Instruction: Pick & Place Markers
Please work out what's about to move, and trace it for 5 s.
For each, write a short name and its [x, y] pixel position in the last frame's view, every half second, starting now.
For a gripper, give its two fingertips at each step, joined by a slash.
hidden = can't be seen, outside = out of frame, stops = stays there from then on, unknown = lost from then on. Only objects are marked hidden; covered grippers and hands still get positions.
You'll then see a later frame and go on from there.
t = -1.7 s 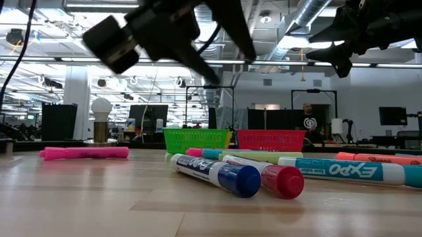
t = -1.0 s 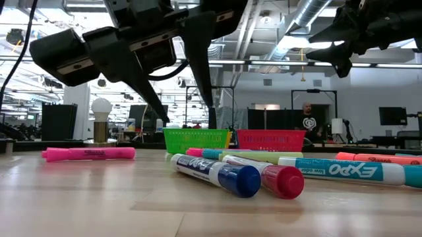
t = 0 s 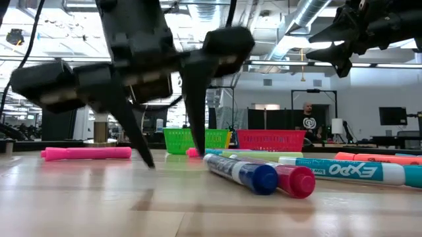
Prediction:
blue Expo marker: [241, 174] [241, 174] [231, 174] [208, 175] [170, 177] [130, 177] [128, 177] [128, 177] [128, 177] [119, 177] [102, 177]
red Expo marker: [274, 175] [274, 175] [274, 175] [273, 175] [268, 176] [259, 176] stops
robot's left gripper: [152, 167]/[197, 152] [205, 133]/[239, 116] [197, 156]/[232, 141] [178, 193]/[220, 179] [115, 204]/[163, 198] [106, 204]/[154, 199] [108, 204]/[156, 199] [115, 203]/[160, 196] [116, 201]/[161, 193] [92, 205]/[140, 200] [82, 208]/[101, 207]

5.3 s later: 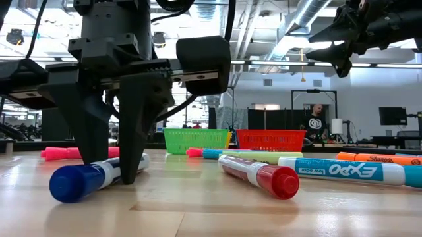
blue Expo marker: [98, 176] [130, 89] [173, 9] [183, 13] [182, 29] [179, 40] [188, 62] [198, 96] [205, 110] [208, 119] [210, 128]
robot's left gripper: [80, 208]/[102, 207] [134, 91]/[149, 86] [180, 11]/[188, 3] [186, 18]/[191, 12] [184, 35]/[187, 30] [180, 45]/[182, 43] [190, 59]/[190, 58] [202, 100]/[202, 101] [208, 111]/[208, 113] [211, 117]/[211, 119] [208, 133]/[208, 135]

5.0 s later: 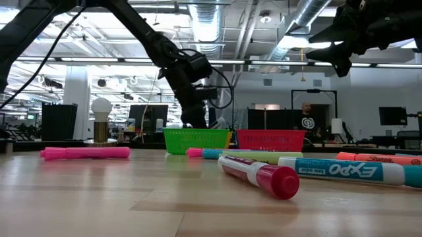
robot's left gripper: [208, 133]/[208, 135] [208, 134]/[208, 136] [210, 132]/[210, 135] [208, 97]/[211, 98] [178, 77]/[184, 74] [181, 55]/[189, 46] [184, 35]/[195, 21] [199, 44]/[217, 27] [222, 67]/[248, 48] [221, 121]/[251, 104] [224, 142]/[252, 126]

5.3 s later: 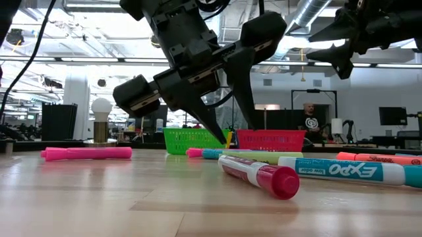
red Expo marker: [259, 176] [254, 177] [250, 179] [238, 155] [218, 92] [197, 30] [190, 10] [189, 21] [187, 42] [186, 65] [190, 80]
robot's left gripper: [225, 142]/[252, 128] [217, 152]/[245, 138] [202, 211]/[233, 201] [210, 207]/[227, 200] [214, 129]/[226, 123] [199, 41]/[209, 34] [192, 23]/[200, 15] [195, 28]/[200, 20] [199, 49]/[202, 43] [191, 68]/[194, 65] [193, 77]/[196, 75]

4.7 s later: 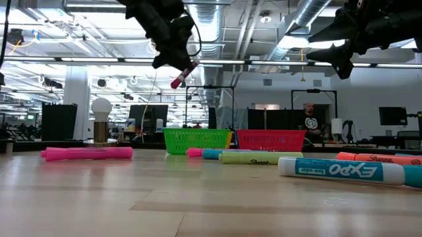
red Expo marker: [185, 74] [193, 84] [206, 96] [208, 115] [211, 123] hidden hidden hidden hidden hidden hidden
robot's left gripper: [190, 73]/[192, 70] [196, 82]/[198, 80] [210, 93]/[212, 92] [210, 117]/[211, 117] [212, 123]/[213, 123] [213, 130]/[214, 131] [212, 130]/[212, 131] [212, 129]/[213, 131] [223, 72]/[225, 71] [234, 18]/[236, 12] outside
robot's right gripper: [308, 42]/[306, 57] [308, 42]/[305, 57] [308, 42]/[305, 57] [307, 42]/[305, 57] [307, 44]/[305, 58] [307, 44]/[305, 58] [307, 44]/[305, 58] [307, 44]/[305, 58] [307, 43]/[305, 57] [311, 29]/[307, 46] [330, 2]/[319, 23]

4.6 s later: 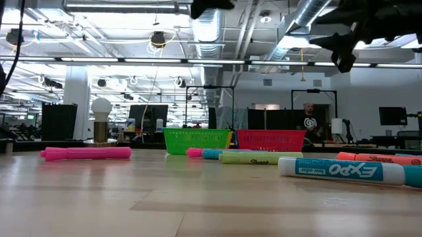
teal Expo marker: [357, 172] [357, 172] [357, 172] [357, 172] [357, 172] [357, 172] [357, 172] [357, 172] [359, 170] [364, 170] [299, 122]
robot's left gripper: [234, 8]/outside outside outside [125, 30]/[119, 19] [108, 36]/[100, 24] [102, 32]/[92, 19] [103, 29]/[92, 16] [103, 28]/[92, 15] [103, 28]/[92, 15] [104, 24]/[94, 11] [109, 4]/outside
robot's right gripper: [314, 24]/[309, 41] outside/[321, 20] outside outside outside/[377, 39] [414, 73]/[409, 108] [393, 98]/[392, 130] [407, 183]/[411, 192] [407, 196]/[412, 198] [394, 183]/[396, 184] [320, 123]/[324, 129]

